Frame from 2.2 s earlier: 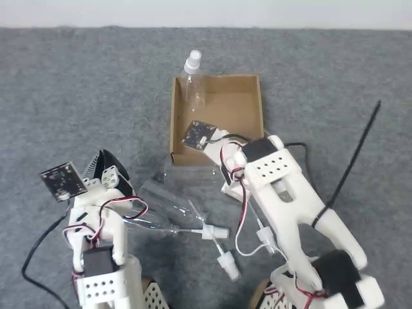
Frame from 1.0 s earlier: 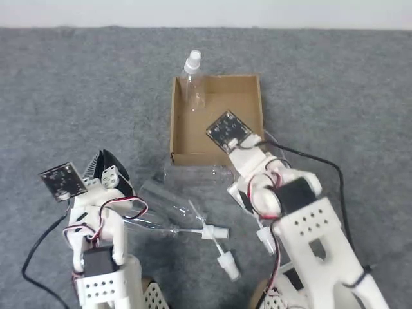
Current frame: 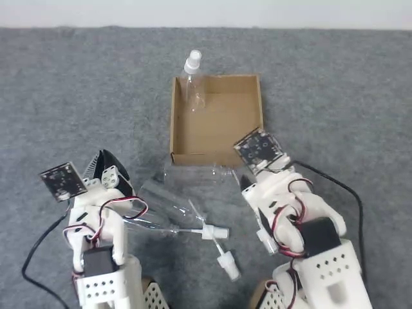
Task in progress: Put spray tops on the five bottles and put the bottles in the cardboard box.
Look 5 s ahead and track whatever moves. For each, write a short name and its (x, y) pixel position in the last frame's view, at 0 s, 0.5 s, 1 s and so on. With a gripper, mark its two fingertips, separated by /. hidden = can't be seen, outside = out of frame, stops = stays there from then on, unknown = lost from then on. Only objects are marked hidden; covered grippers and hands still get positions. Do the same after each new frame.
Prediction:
clear plastic bottle: hidden (272, 170) (277, 167) (288, 167) (312, 162) (313, 162) (324, 161) (330, 161) stops
white spray top with tube: (223, 256) (223, 256) (223, 256) (223, 256) (223, 256) (223, 256) (223, 256) (223, 256) (228, 252) (238, 244) (244, 239)
left gripper: (100, 151)/(104, 150) (106, 149)/(111, 148) (135, 145)/(138, 145) (153, 150)/(157, 151) (173, 168)/(185, 176) (174, 175)/(188, 189) (179, 182)/(192, 205) (185, 198)/(195, 227) (193, 212)/(197, 242) (205, 214)/(207, 240) (212, 218)/(213, 242)
right gripper: (244, 174)/(273, 158) (251, 168)/(280, 154) (259, 164)/(288, 151) (267, 158)/(298, 149) (294, 148)/(324, 146) (296, 148)/(327, 147) (307, 146)/(338, 147) (313, 145)/(345, 147) stops

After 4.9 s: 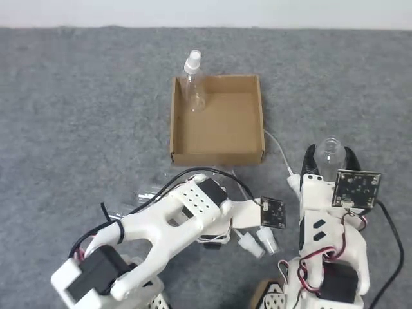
clear plastic bottle: (330, 161) (330, 161) (330, 161) (330, 161) (330, 161) (330, 161) (330, 161) (326, 160) (316, 159) (305, 158) (292, 158)
white spray top with tube: (244, 239) (245, 238) (246, 237) (247, 237) (247, 237) (248, 235) (256, 221) (261, 209) stops
white spray top with tube: (262, 228) (263, 228) (263, 228) (263, 228) (263, 228) (264, 227) (278, 215) (288, 206) stops
clear plastic bottle: (143, 222) (143, 222) (143, 222) (143, 222) (143, 222) (141, 222) (140, 222) (139, 223) hidden hidden (142, 230)
left gripper: (212, 218)/(213, 242) (212, 219)/(213, 240) (212, 221)/(214, 238) (212, 223)/(214, 236) (213, 220)/(215, 233) (215, 211)/(218, 222) (216, 198)/(221, 207) (214, 184)/(221, 193) (208, 172)/(215, 179) (200, 159)/(211, 166) (190, 150)/(206, 157)
right gripper: (313, 145)/(345, 147) (313, 145)/(345, 147) (313, 145)/(345, 147) (313, 145)/(345, 147) (313, 145)/(345, 147) (313, 145)/(345, 147) (313, 145)/(345, 147) (309, 145)/(341, 146) (299, 144)/(330, 143) (287, 143)/(318, 141) (273, 144)/(304, 139)

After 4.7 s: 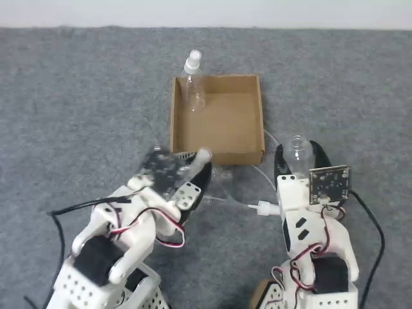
clear plastic bottle: (299, 158) (288, 157) (281, 157) (278, 157) (268, 159) (260, 162) (254, 165) (248, 167) stops
white spray top with tube: (195, 168) (191, 162) (171, 147) (160, 140) (162, 139) (161, 136) (145, 127) (151, 130) (154, 127) (162, 123) (178, 128)
left gripper: (196, 153)/(210, 162) (185, 148)/(203, 153) (157, 134)/(174, 135) (138, 131)/(155, 125) (140, 131)/(153, 124) (141, 128)/(150, 122) (123, 120)/(129, 112) (131, 121)/(138, 114) (133, 119)/(141, 112) (141, 117)/(151, 109) (158, 122)/(171, 115)
right gripper: (281, 144)/(311, 140) (268, 144)/(299, 138) (262, 145)/(291, 138) (258, 146)/(287, 139) (248, 149)/(276, 140) (239, 152)/(267, 142) (232, 155)/(259, 143) (228, 161)/(253, 145) stops

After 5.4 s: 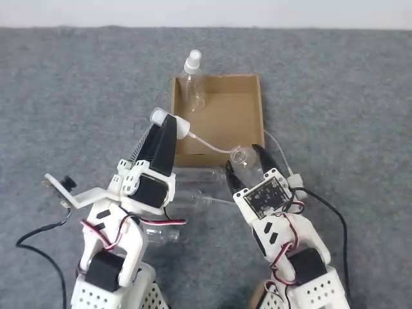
white spray top with tube: (178, 128) (153, 120) (146, 118) (149, 118) (152, 126) (156, 132) (157, 131) (159, 130) (176, 136) (204, 145) (223, 151)
left gripper: (158, 122)/(171, 115) (133, 115)/(141, 107) (125, 114)/(132, 106) (127, 113)/(135, 106) (130, 120)/(139, 112) (134, 125)/(143, 118) (135, 124)/(146, 117) (137, 123)/(148, 116) (155, 130)/(168, 123) (184, 143)/(198, 137) (206, 151)/(219, 148)

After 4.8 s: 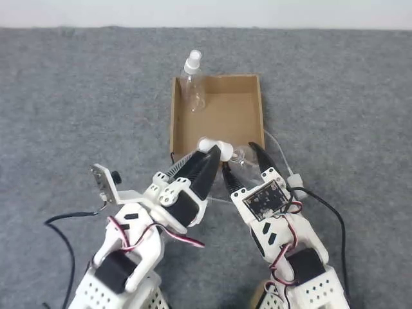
clear plastic bottle: (246, 166) (245, 166) (245, 166) (245, 166) (245, 166) (247, 165) (247, 162) (250, 154) (257, 140) (252, 124) (239, 111)
white spray top with tube: (221, 151) (226, 151) (230, 151) (229, 151) (229, 151) (234, 148) (239, 142) (247, 134) (261, 127) (254, 108) (234, 89)
left gripper: (202, 150)/(216, 145) (213, 154)/(223, 153) (221, 156)/(228, 158) (202, 145)/(207, 144) (155, 129)/(160, 127) (110, 127)/(115, 126) (105, 135)/(109, 133) (102, 140)/(106, 138) stops
right gripper: (225, 160)/(249, 142) (224, 160)/(248, 143) (223, 160)/(248, 143) (223, 160)/(248, 143) (223, 160)/(248, 143) (226, 158)/(251, 142) (226, 151)/(252, 138) (229, 141)/(259, 129) (237, 129)/(271, 115) (231, 110)/(264, 95) (216, 95)/(247, 81)

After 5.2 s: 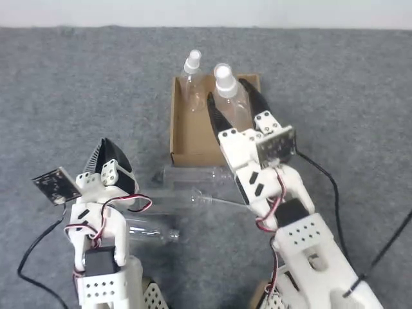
clear plastic bottle: (233, 108) (217, 96) (210, 92) (203, 102) (192, 118) (189, 115) (190, 114) stops
white spray top with tube: (226, 84) (210, 69) (205, 65) (198, 77) (185, 97) (181, 93) (185, 91) (187, 89) stops
right gripper: (210, 92)/(239, 79) (195, 82)/(223, 70) (190, 79)/(216, 71) (183, 88)/(209, 80) (173, 106)/(196, 95) (170, 102)/(192, 91) (172, 101)/(195, 90) (173, 102)/(199, 90) (175, 105)/(205, 92) (177, 108)/(211, 95) (183, 111)/(217, 97)

